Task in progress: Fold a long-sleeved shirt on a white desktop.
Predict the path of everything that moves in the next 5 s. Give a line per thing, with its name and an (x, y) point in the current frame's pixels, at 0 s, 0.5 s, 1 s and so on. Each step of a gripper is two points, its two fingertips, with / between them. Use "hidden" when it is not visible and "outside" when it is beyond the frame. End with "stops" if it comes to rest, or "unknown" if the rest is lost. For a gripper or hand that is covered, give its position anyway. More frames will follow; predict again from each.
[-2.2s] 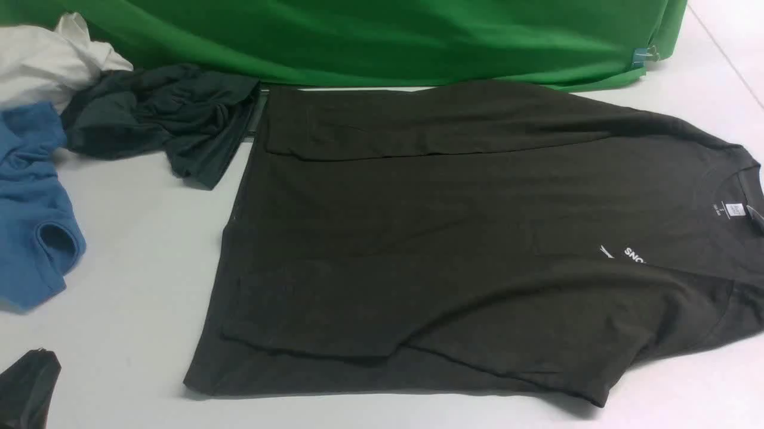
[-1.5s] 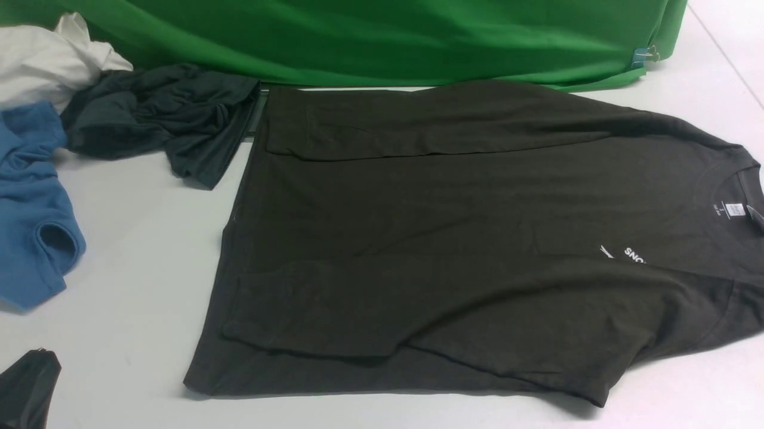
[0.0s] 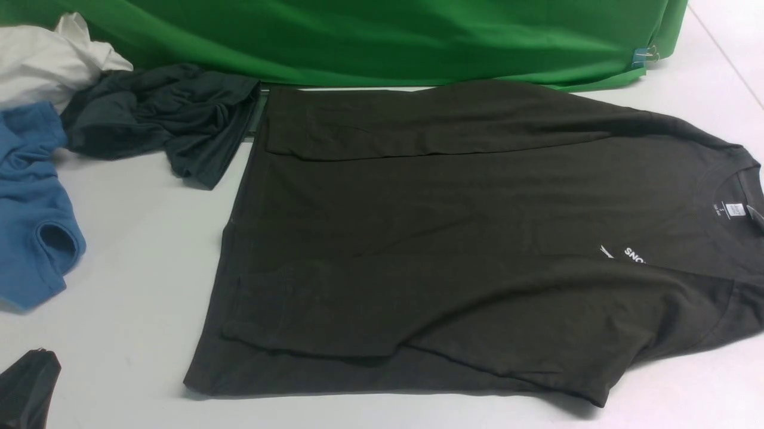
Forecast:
robot's left gripper: (42, 365)/(45, 365) (42, 365)/(45, 365) (42, 365)/(45, 365) outside/(1, 318) outside outside outside (75, 129)/(78, 129) (228, 279)/(243, 286) (218, 293)/(265, 299) (237, 291)/(278, 296)
robot's right gripper: outside outside outside outside outside outside outside (736, 156)/outside (619, 332)/(640, 316) (605, 322)/(626, 306) (599, 325)/(620, 309)

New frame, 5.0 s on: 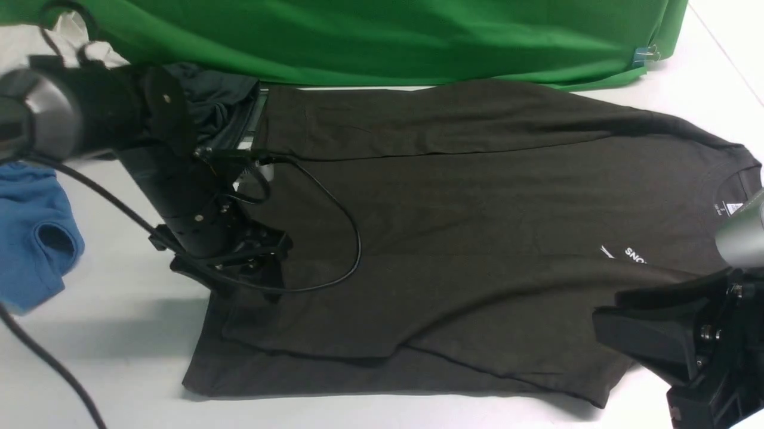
robot's left gripper: (237, 291)/(278, 296) (235, 270)/(277, 272) (241, 277)/(270, 280) (249, 282)/(257, 283) (255, 277)/(259, 278) (269, 200)/(273, 201) (265, 121)/(269, 122) (279, 105)/(283, 106) (245, 126)/(268, 129) (235, 119)/(281, 106) (265, 151)/(300, 133)
robot's right gripper: (599, 325)/(620, 309) (598, 326)/(619, 310) (598, 327)/(619, 312) (598, 327)/(619, 312) (598, 327)/(619, 312) (598, 327)/(619, 312) (598, 327)/(619, 312) (599, 330)/(620, 314) (597, 315)/(620, 298) (529, 201)/(561, 176) (517, 176)/(551, 156)

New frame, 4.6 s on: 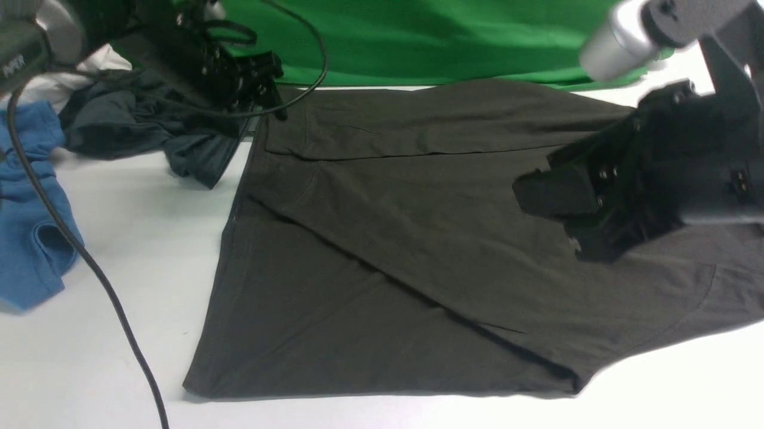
robot's left gripper: (240, 132)/(282, 116) (267, 148)/(302, 131) (266, 151)/(301, 134) (269, 144)/(303, 126) (279, 138)/(289, 133) (283, 126)/(285, 124) (267, 58)/(269, 57) (276, 89)/(279, 88) (298, 61)/(301, 61) (293, 171)/(296, 171) (324, 136)/(327, 136)
robot's right gripper: (524, 191)/(556, 167) (515, 172)/(549, 153) (511, 162)/(546, 143) (514, 170)/(548, 150) (514, 171)/(548, 151) (515, 172)/(549, 152) (612, 141)/(653, 119) (619, 136)/(661, 114) (619, 133)/(661, 112) (619, 131)/(661, 110) (610, 116)/(652, 94)

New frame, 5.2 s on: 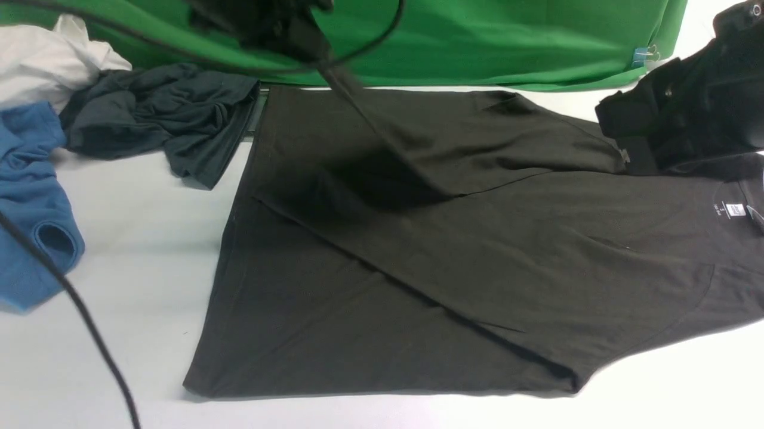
black long-sleeved shirt: (462, 243) (462, 244) (462, 244) (462, 244) (462, 244) (462, 244) (462, 244) (451, 250) (442, 256) stops
robot's left gripper: (315, 51)/(319, 50) (308, 220)/(312, 220) (266, 237)/(297, 238) (251, 174)/(302, 175) (184, 252)/(239, 251) (172, 403)/(232, 387) (208, 382)/(224, 380) (173, 350)/(178, 350) (155, 354)/(160, 354) stops
robot's right gripper: (610, 116)/(652, 94) (610, 115)/(652, 94) (607, 116)/(648, 94) (643, 121)/(686, 100) (720, 122)/(763, 122) (676, 116)/(716, 113) (668, 155)/(707, 146) (698, 293)/(724, 268) (710, 394)/(712, 357) (683, 383)/(682, 348) (599, 420)/(596, 381)

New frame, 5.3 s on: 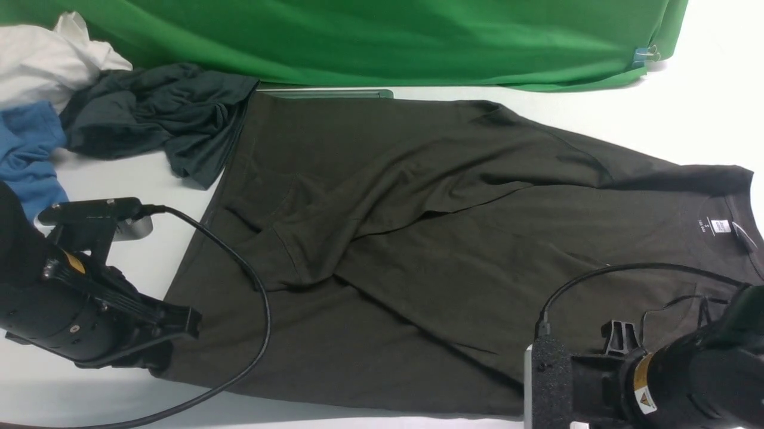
black long-sleeved shirt: (442, 256) (440, 257) (439, 259) (437, 298) (437, 269) (440, 237) (444, 226) (444, 225) (444, 225) (411, 233) (376, 240)
robot's left gripper: (158, 354)/(163, 354) (159, 352)/(163, 352) (149, 352)/(154, 353) outside (121, 290)/(126, 290) (188, 134)/(192, 134) (192, 141)/(239, 143) (134, 179)/(199, 178) (161, 283)/(217, 264) (182, 280)/(186, 278) (86, 265)/(88, 263)
robot's right gripper: outside/(580, 401) outside/(549, 393) (561, 411)/(561, 404) outside (573, 277)/(574, 269) (507, 116)/(509, 112) (474, 120)/(505, 88) (597, 57)/(624, 44) (592, 130)/(617, 118) (589, 118)/(615, 106) (657, 147)/(688, 136)

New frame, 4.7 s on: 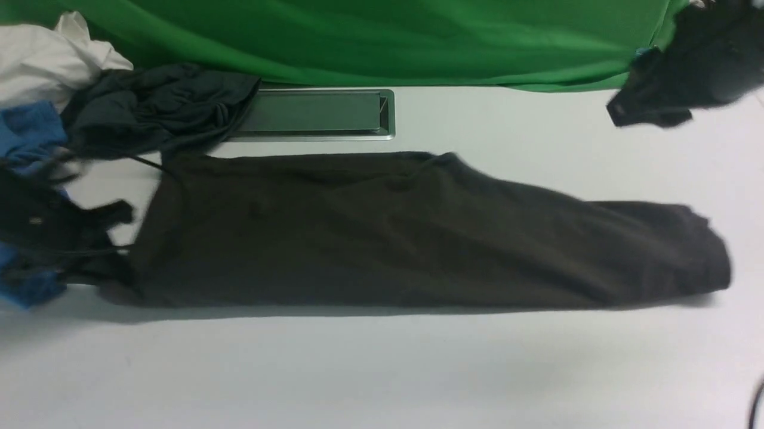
black long-sleeved shirt: (398, 236) (362, 243) (333, 247) (331, 250) (432, 246) (507, 266) (511, 266) stops
robot's left gripper: (132, 280)/(135, 279) (85, 265)/(88, 264) (46, 270)/(49, 269) (70, 186)/(71, 184) (470, 56)/(472, 55) (624, 290)/(657, 302) (446, 110)/(509, 122) (399, 265)/(401, 265) stops
robot's right gripper: (615, 113)/(643, 101) (660, 152)/(691, 141) (662, 164)/(693, 155) (672, 161)/(675, 160) (705, 41)/(708, 40) (729, 38)/(734, 37) (752, 3)/outside (576, 204)/(598, 194) (486, 211)/(518, 196) (500, 223)/(509, 219) (589, 167)/(595, 165)

